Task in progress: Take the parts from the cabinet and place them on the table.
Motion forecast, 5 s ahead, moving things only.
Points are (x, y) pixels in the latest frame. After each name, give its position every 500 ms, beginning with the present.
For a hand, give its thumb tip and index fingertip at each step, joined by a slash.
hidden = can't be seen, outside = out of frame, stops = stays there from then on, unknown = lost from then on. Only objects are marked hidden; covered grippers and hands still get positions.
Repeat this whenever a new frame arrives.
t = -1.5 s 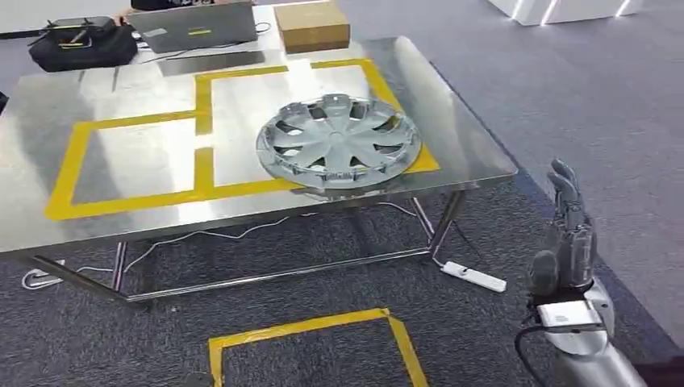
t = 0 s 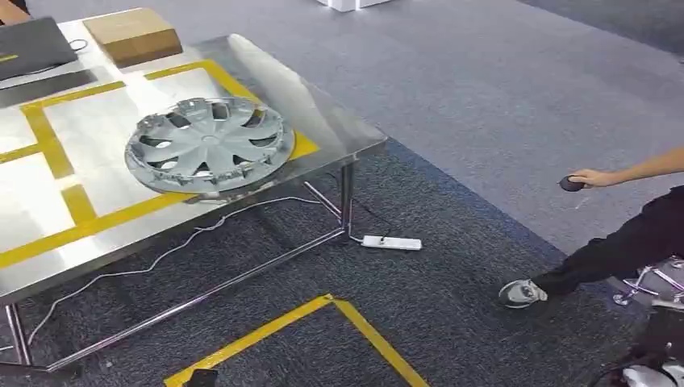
black handheld controller: (573, 183) (530, 176) (487, 169) (437, 159) (397, 151) (344, 148) (300, 147) (247, 152) (205, 158) hidden hidden
human hand on the left: (570, 179)/(572, 175) (525, 173)/(525, 169) (481, 168)/(479, 164) (431, 161)/(428, 158) (391, 154)/(387, 152) (341, 150)/(336, 148) (299, 150)/(293, 148) (248, 157)/(242, 155) (206, 163)/(199, 161) (152, 180)/(144, 179) (104, 198)/(95, 197)
human hand on the right: outside outside outside (590, 160)/(594, 169) (545, 142)/(550, 148) (485, 130)/(492, 138) (433, 115)/(440, 124) (379, 116)/(386, 125) (328, 111)/(336, 119) (273, 118)/(282, 125) (221, 122)/(231, 129)

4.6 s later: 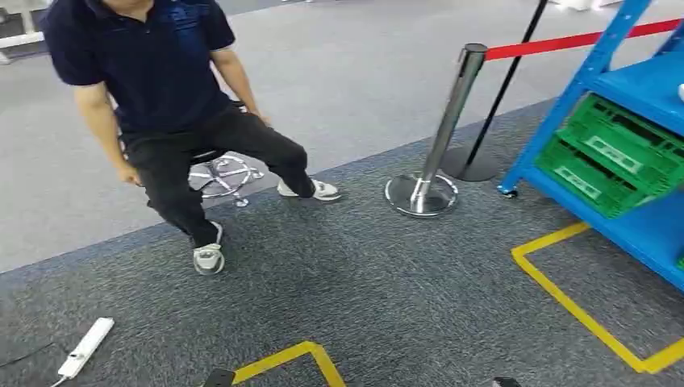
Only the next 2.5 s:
human hand on the left: (140, 184)/(133, 183) (95, 201)/(86, 200) (43, 224)/(33, 223) outside outside outside
human hand on the right: (262, 120)/(270, 127) (211, 123)/(221, 130) (160, 135)/(173, 141) (108, 154)/(124, 160) (66, 169)/(83, 174) outside

